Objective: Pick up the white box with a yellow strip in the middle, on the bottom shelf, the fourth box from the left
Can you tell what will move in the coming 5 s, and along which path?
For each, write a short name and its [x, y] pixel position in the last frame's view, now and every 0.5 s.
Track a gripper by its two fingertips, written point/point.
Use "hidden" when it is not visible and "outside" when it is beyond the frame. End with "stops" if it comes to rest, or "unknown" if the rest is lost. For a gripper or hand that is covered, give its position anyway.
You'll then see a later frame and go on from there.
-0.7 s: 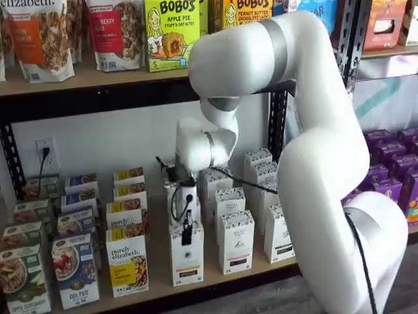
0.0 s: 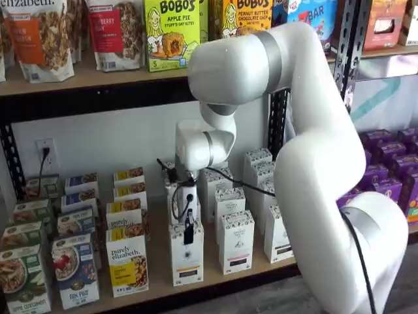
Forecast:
white box with yellow strip: [187, 254] [187, 254] [187, 254] [187, 254] [187, 254] [187, 254] [187, 254] [188, 254] [190, 256] [193, 260] [195, 263]
gripper: [188, 240]/[183, 221] [187, 238]/[182, 220] [186, 239]/[181, 220] [186, 241]/[181, 223] [186, 245]/[181, 227] [186, 246]/[182, 229] [186, 245]/[183, 231] [185, 244]/[182, 234] [188, 246]/[185, 236] [190, 254]/[187, 244] [193, 253]/[190, 242]

